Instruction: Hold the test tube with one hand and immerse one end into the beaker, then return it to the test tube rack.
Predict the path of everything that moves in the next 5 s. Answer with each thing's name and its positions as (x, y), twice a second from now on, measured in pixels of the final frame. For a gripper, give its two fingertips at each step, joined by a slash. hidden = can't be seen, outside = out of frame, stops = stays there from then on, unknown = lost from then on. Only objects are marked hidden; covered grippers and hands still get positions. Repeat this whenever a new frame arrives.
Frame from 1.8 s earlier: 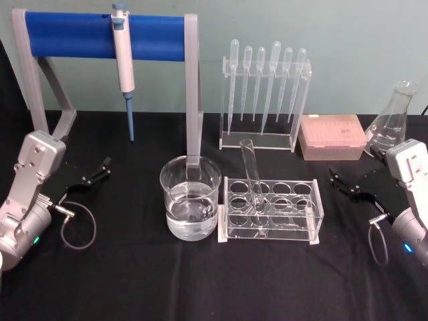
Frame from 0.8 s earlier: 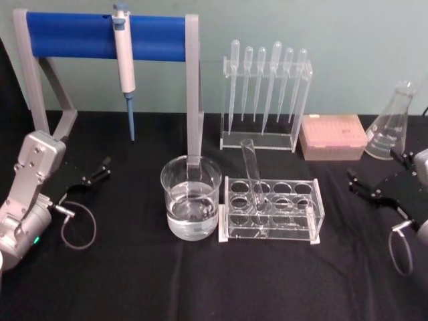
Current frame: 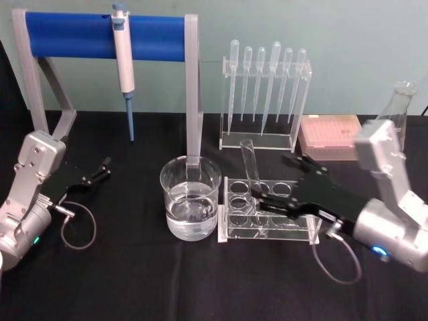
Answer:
glass test tube: (255, 188) (256, 183) (257, 179) (259, 175) (266, 151) (268, 142) stops
robot's right gripper: (256, 193)/(285, 162) (231, 186)/(257, 156) (233, 180)/(247, 165) (245, 163)/(253, 156) (257, 126)/(266, 120) stops

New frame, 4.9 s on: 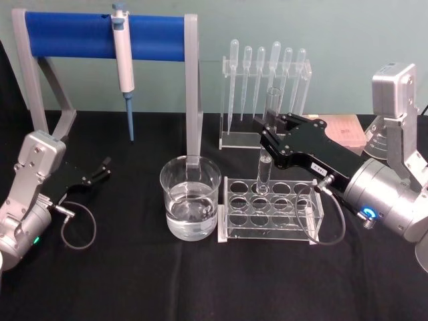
glass test tube: (268, 142) (268, 142) (268, 142) (258, 134) (218, 125) (195, 141) (193, 172) (194, 177) stops
robot's right gripper: (257, 126)/(265, 120) (257, 126)/(265, 120) (257, 126)/(265, 120) (256, 125)/(264, 119) (201, 99)/(210, 92) (175, 131)/(183, 124) (178, 165)/(185, 158) (182, 165)/(190, 158) stops

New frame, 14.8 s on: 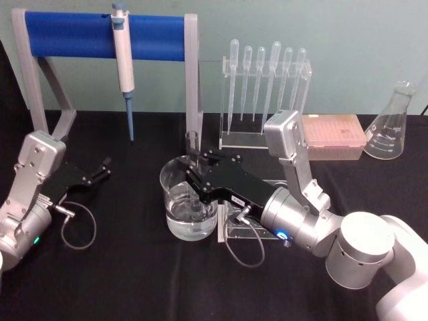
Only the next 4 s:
glass test tube: (194, 177) (195, 165) (206, 120) (252, 107) (254, 135) (256, 164) (256, 184) stops
robot's right gripper: (182, 165)/(190, 158) (183, 155)/(190, 148) (190, 91)/(199, 85) (249, 96)/(258, 91) (254, 139)/(263, 133) (249, 157)/(257, 151) (242, 172)/(250, 166) (260, 190)/(282, 172) (331, 182)/(368, 161)

